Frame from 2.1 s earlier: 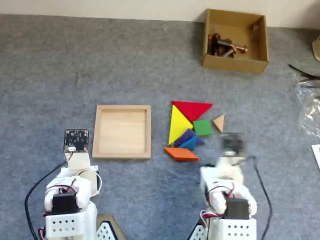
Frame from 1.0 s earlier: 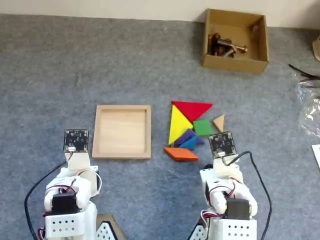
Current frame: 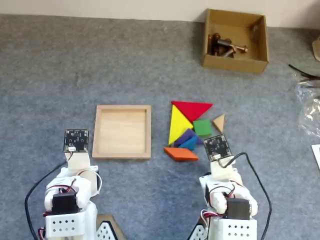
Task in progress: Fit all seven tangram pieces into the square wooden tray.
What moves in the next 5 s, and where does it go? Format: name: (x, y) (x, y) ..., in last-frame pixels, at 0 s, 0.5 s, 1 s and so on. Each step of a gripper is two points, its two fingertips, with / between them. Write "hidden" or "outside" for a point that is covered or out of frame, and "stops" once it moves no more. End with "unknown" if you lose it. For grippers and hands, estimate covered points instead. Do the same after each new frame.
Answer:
right gripper: (220, 169)/(226, 167) (222, 168)/(228, 166) (230, 163)/(236, 161) (237, 146)/(243, 145) (238, 133)/(245, 131) (221, 120)/(227, 118) (208, 113)/(214, 110) (201, 111)/(210, 104) (193, 117)/(206, 104) stops

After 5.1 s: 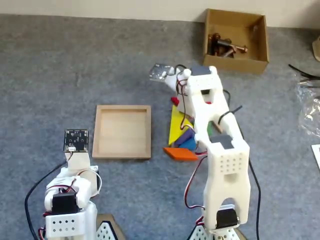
red large triangle: (191, 108) (192, 109) (193, 112) (197, 119) (205, 130) (210, 136) (210, 136) (210, 136) (210, 136) (210, 135) (212, 134)
yellow large triangle: (178, 125) (177, 126) (176, 127) (175, 128) (174, 129) stops
green square: (202, 127) (202, 127) (203, 129) (208, 133) (214, 142) (217, 146) (217, 146) (219, 146) stops
tan small triangle: (219, 123) (219, 123) (220, 123) (221, 125) (228, 132) (231, 136) stops
right gripper: (193, 118)/(208, 103) (191, 120)/(207, 104) (191, 121)/(208, 106) (192, 124)/(209, 111) (191, 131)/(211, 118) (190, 132)/(212, 120) (202, 126)/(228, 108) (210, 134)/(247, 106) (205, 141)/(249, 107) (200, 139)/(243, 106) (204, 136)/(247, 107)

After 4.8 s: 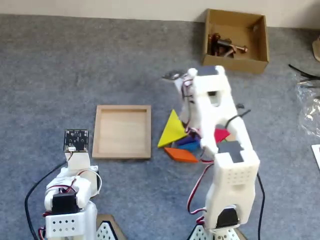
green square: (220, 146) (222, 148) (222, 148) (222, 148) (222, 148) (222, 148) (224, 150) (224, 151) stops
right gripper: (198, 136)/(241, 106) (214, 136)/(257, 109) (215, 142)/(255, 110) (215, 141)/(255, 110) (214, 136)/(253, 109) (214, 136)/(253, 109) (215, 141)/(254, 110) (215, 143)/(254, 111) (215, 144)/(254, 111) (215, 149)/(253, 117) (214, 151)/(254, 121)

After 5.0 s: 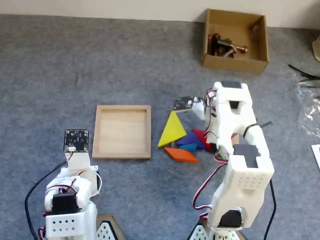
red large triangle: (214, 139) (214, 139) (214, 139) (214, 139) (213, 139) (212, 142) (210, 144) (207, 146) (204, 148) stops
green square: (226, 152) (226, 152) (226, 152) (226, 152) (226, 152) (227, 156) (230, 160) (232, 163) stops
purple medium triangle: (190, 141) (190, 141) (190, 141) (190, 141) (190, 141) (189, 142) (188, 142) (186, 142) (183, 142) stops
blue small triangle: (189, 148) (189, 148) (189, 148) (189, 148) (189, 148) (189, 148) (187, 149) (185, 150) (183, 151) stops
tan small triangle: (235, 142) (235, 142) (235, 142) (235, 142) (236, 143) (237, 146) hidden hidden (238, 149) stops
right gripper: (214, 151)/(254, 121) (214, 152)/(254, 122) (214, 152)/(254, 122) (214, 152)/(254, 122) (212, 150)/(252, 121) (211, 147)/(252, 121) (209, 141)/(253, 118) (200, 136)/(243, 113) (186, 134)/(225, 107) (177, 134)/(216, 104) (172, 136)/(213, 104)

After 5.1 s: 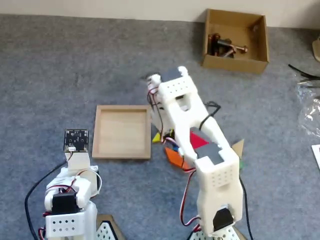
red large triangle: (203, 148) (203, 148) (204, 148) (206, 147) (208, 147) (210, 146) (214, 145) stops
yellow large triangle: (169, 128) (169, 128) (170, 127) (171, 124) (171, 120) (171, 116) stops
green square: (233, 163) (233, 163) (233, 163) (234, 164) (234, 165) (235, 166) (238, 169) stops
purple medium triangle: (182, 142) (182, 142) (182, 143) (185, 141) (190, 136) (195, 132) (199, 130) stops
right gripper: (171, 136)/(212, 104) (163, 142)/(204, 105) (158, 146)/(194, 106) (161, 142)/(195, 105) (168, 135)/(204, 103) (175, 128)/(214, 101) (184, 124)/(224, 100) (194, 118)/(231, 99) (186, 115)/(223, 102) (181, 117)/(218, 107) (176, 118)/(213, 111)

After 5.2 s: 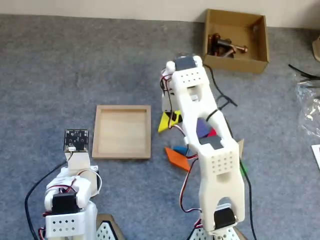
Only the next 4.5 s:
right gripper: (174, 119)/(211, 113) (173, 118)/(209, 115) (169, 119)/(202, 121) (164, 121)/(198, 130) (157, 119)/(191, 130) (153, 117)/(186, 128) (164, 110)/(193, 125) (163, 112)/(193, 125) (164, 115)/(191, 124) (165, 115)/(185, 122)

